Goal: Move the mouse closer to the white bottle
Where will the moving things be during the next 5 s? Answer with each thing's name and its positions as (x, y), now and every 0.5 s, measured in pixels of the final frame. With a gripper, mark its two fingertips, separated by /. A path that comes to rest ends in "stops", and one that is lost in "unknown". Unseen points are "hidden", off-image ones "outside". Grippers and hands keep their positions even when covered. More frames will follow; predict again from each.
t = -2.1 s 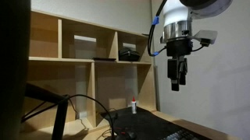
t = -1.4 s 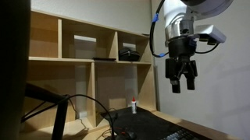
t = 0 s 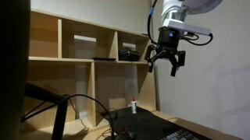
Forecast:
gripper: (171, 76)/(151, 73) (172, 85)/(152, 84) (160, 99)/(141, 99) (155, 103)/(138, 105) (149, 114)/(136, 120) (143, 113)/(131, 119) (138, 121)/(127, 125) (134, 124)/(122, 128) (135, 125)/(123, 130) (133, 131)/(122, 136) (130, 131)/(122, 135)

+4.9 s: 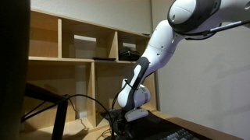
black computer mouse: (127, 135) (126, 134) (135, 106) (134, 109) (130, 102) (126, 104) (124, 106) (125, 107) (126, 107) (126, 110) (125, 113)
gripper: (130, 131)/(122, 135) (131, 131)/(122, 134) (138, 105)/(129, 105) (136, 109)/(128, 109) (134, 100)/(126, 100) (132, 104)/(124, 104) (128, 106)/(121, 104) (129, 109)/(122, 106) (129, 109)/(124, 106) (129, 112)/(124, 108) (127, 117)/(124, 112)

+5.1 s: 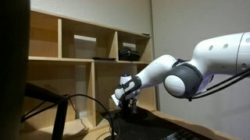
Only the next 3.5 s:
gripper: (127, 117)/(124, 112) (129, 115)/(128, 109) (125, 114)/(124, 108) (125, 116)/(124, 110) (126, 116)/(124, 110) (127, 115)/(126, 108) (128, 115)/(125, 109) (142, 112)/(135, 108)

